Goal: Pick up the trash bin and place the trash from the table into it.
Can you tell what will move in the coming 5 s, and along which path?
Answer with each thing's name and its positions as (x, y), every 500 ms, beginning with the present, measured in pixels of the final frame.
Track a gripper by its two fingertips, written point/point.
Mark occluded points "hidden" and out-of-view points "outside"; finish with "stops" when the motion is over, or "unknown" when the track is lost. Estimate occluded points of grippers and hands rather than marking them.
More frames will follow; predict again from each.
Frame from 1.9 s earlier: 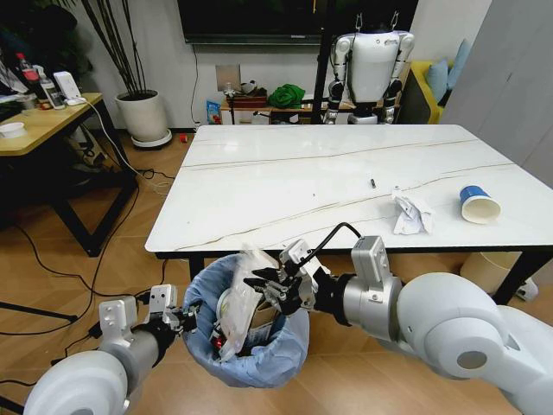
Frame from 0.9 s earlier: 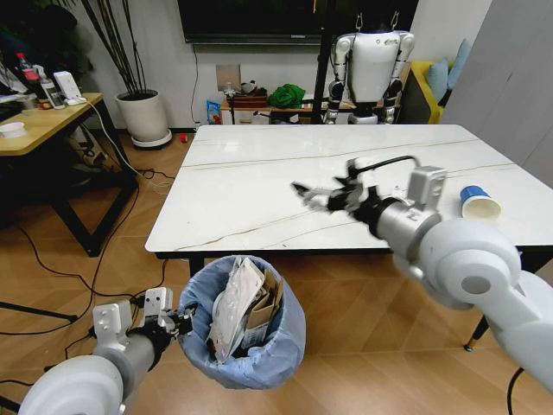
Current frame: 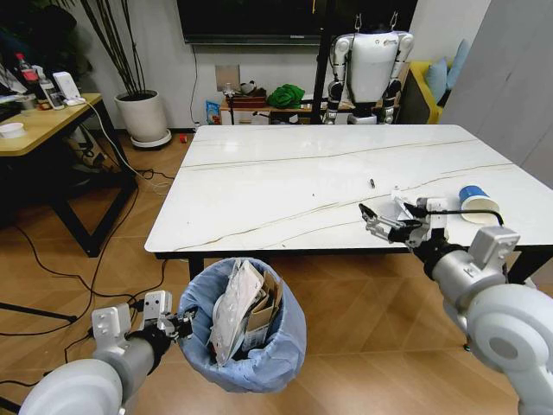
trash bin with blue liner: (242, 325) (241, 329) (240, 331) (239, 331) (238, 331) (237, 332) (235, 330) (233, 328) (232, 326) stops
clear plastic packaging: (235, 311) (234, 315) (233, 316) (232, 316) (231, 316) (231, 317) (229, 315) (227, 313) (226, 312) stops
blue paper cup: (479, 205) (464, 204) (437, 205) (410, 206) (383, 206) (354, 207) (356, 207) (357, 207) (355, 205) (341, 196) (291, 201)
crumpled white paper: (412, 214) (397, 214) (367, 216) (340, 217) (311, 217) (283, 218) stops
small battery with reddish tip: (397, 189) (384, 189) (360, 190) (337, 191) (313, 191) (289, 192) (290, 192) (290, 192) (290, 192) (290, 192) hidden
small dark battery: (372, 183) (359, 183) (337, 184) (314, 185) (291, 185) (267, 185) stops
robot's left gripper: (195, 309)/(195, 309) (194, 312)/(194, 312) (193, 315)/(193, 315) (191, 315)/(191, 315) (191, 315)/(191, 315) (190, 316)/(190, 316) (187, 315)/(188, 315) (186, 314)/(186, 314) (185, 313)/(186, 313) (183, 312)/(183, 312) (181, 312)/(181, 312)
robot's right gripper: (401, 203)/(364, 204) (405, 212)/(367, 213) (407, 213)/(368, 214) (408, 212)/(369, 214) (409, 212)/(371, 213) (410, 210)/(374, 209) (397, 207)/(364, 206) (389, 209)/(359, 207) (374, 205)/(361, 204) (359, 191)/(359, 191) (305, 196)/(305, 196)

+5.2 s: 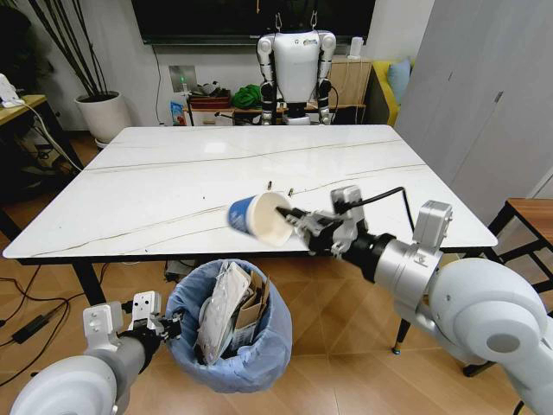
trash bin with blue liner: (229, 326) (232, 329) (234, 328) (236, 328) (237, 329) (238, 330) (238, 331) (238, 333) (238, 335) (239, 333) (238, 329)
clear plastic packaging: (223, 311) (225, 316) (226, 316) (227, 316) (230, 317) (231, 317) (232, 316) (232, 317) (233, 319) (234, 316) (232, 313)
blue paper cup: (261, 218) (240, 263) (238, 290) (231, 292) (221, 299) (216, 306) (211, 311) (207, 317) (208, 319) (208, 317) (206, 314)
robot's right gripper: (286, 206)/(286, 206) (257, 253)/(257, 254) (254, 285)/(253, 285) (246, 278)/(246, 278) (233, 288)/(233, 288) (241, 275)/(229, 286) (268, 241)/(238, 268) (299, 200)/(266, 210) (306, 205)/(275, 210) (306, 211)/(279, 215) (297, 211)/(286, 213)

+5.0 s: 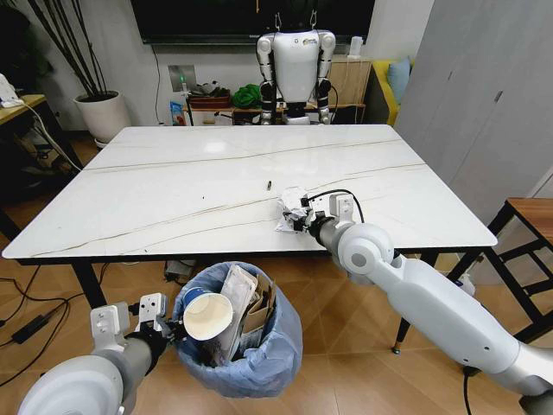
crumpled white paper: (293, 210) (271, 206) (250, 230) (232, 266) (226, 288) (227, 293) (226, 295) (232, 309) (220, 322) (219, 328) (219, 328)
robot's right gripper: (297, 211)/(286, 213) (274, 198)/(274, 198) (249, 244)/(249, 244) (226, 287)/(226, 287) (225, 302)/(225, 302) (228, 305)/(225, 307) (239, 289)/(216, 306) (251, 264)/(217, 288) (262, 236)/(228, 253) (289, 194)/(258, 199) (286, 179)/(257, 179)

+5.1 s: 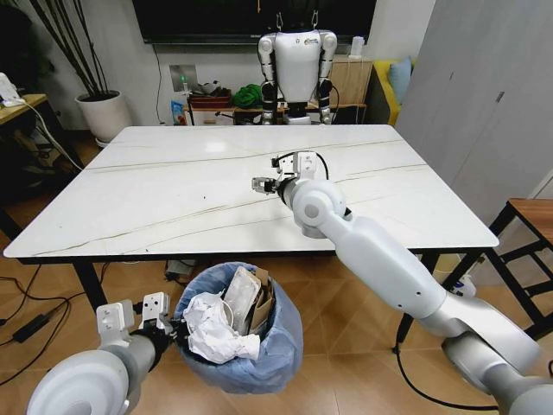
small battery with reddish tip: hidden hidden hidden (285, 190) (272, 184) (259, 178) (222, 219) (209, 256) hidden hidden hidden
robot's right gripper: (284, 179)/(257, 180) (293, 189)/(272, 188) (295, 193)/(280, 193) (291, 195)/(289, 194) (289, 190)/(289, 190) (270, 181)/(270, 181) (225, 228)/(224, 228) (213, 262)/(212, 262) (230, 248)/(211, 262) (275, 195)/(243, 202) (270, 177)/(239, 178)

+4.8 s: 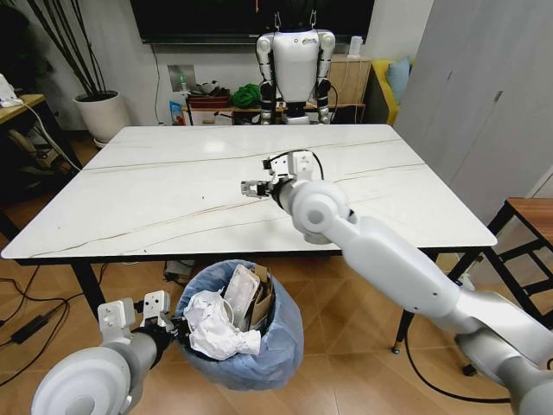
robot's right gripper: (277, 180)/(245, 183) (277, 175)/(248, 174) (280, 182)/(259, 182) (276, 184)/(264, 184) (275, 187)/(267, 187) (273, 188)/(271, 188) (271, 187)/(270, 187) (253, 166)/(253, 166) (221, 171)/(221, 171) (201, 240)/(200, 240) (202, 265)/(197, 269)

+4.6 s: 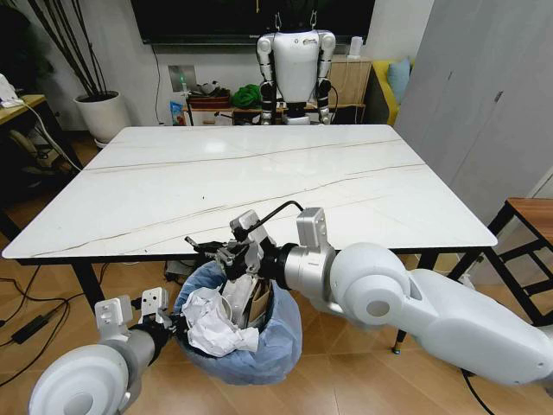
trash bin with blue liner: (238, 320) (237, 319) (237, 319) (238, 321) (238, 321) (238, 322) (238, 323) (237, 326) (236, 332) stops
blue paper cup: (211, 310) (210, 310) (210, 310) (211, 311) (211, 313) (212, 314) (212, 316) (212, 319) (212, 324) stops
crumpled white paper: (218, 322) (217, 322) (217, 322) (218, 323) (218, 325) (218, 326) (219, 329) (220, 332) (219, 337) stops
robot's right gripper: (199, 248)/(199, 248) (204, 266)/(197, 273) (215, 259)/(189, 283) (263, 190)/(230, 202) (337, 162)/(302, 166) (396, 191)/(359, 194) (416, 219)/(375, 219) (417, 244)/(376, 242) (415, 248)/(374, 246) (417, 248)/(376, 246) (421, 248)/(378, 247)

